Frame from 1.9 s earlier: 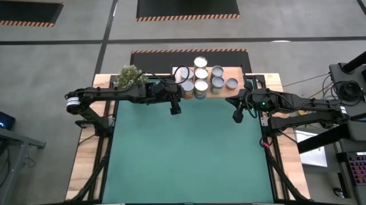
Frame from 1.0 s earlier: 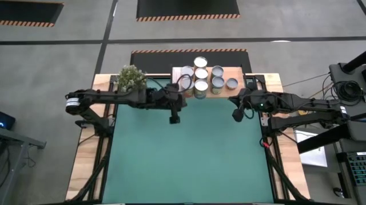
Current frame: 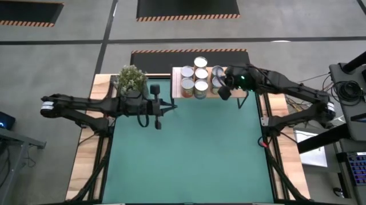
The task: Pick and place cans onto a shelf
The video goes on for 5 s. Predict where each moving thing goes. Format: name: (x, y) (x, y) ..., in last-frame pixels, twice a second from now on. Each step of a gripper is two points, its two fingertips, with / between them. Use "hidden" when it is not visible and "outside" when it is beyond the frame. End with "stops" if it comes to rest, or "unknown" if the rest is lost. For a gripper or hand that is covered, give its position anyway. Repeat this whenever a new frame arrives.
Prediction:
robot's right gripper: (221, 79)/(221, 79) (219, 71)/(219, 71) (217, 71)/(217, 71) (218, 73)/(218, 73) (216, 74)/(216, 74) (217, 73)/(217, 73) (227, 79)/(227, 79) (232, 87)/(232, 87) stops

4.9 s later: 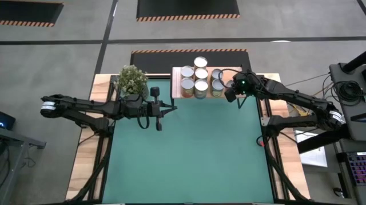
robot's left gripper: (177, 107)/(177, 107) (177, 107)/(177, 107) (177, 107)/(177, 107) (177, 107)/(177, 107) (176, 108)/(176, 108) (159, 111)/(159, 111) (144, 112)/(144, 112) (142, 116)/(142, 116) stops
robot's right gripper: (232, 85)/(232, 85) (232, 88)/(232, 88) (231, 90)/(231, 90) (232, 89)/(232, 89) (231, 84)/(231, 84) (228, 98)/(228, 98) (232, 102)/(232, 102) (238, 103)/(238, 103) (235, 106)/(235, 106) (232, 108)/(232, 108) (231, 109)/(231, 109)

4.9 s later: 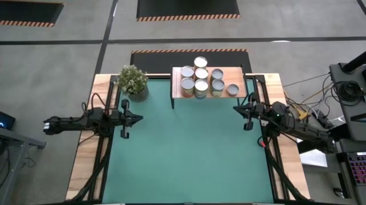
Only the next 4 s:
robot's right gripper: (231, 109)/(231, 109) (231, 110)/(231, 110) (231, 112)/(231, 112) (230, 116)/(230, 116) stops

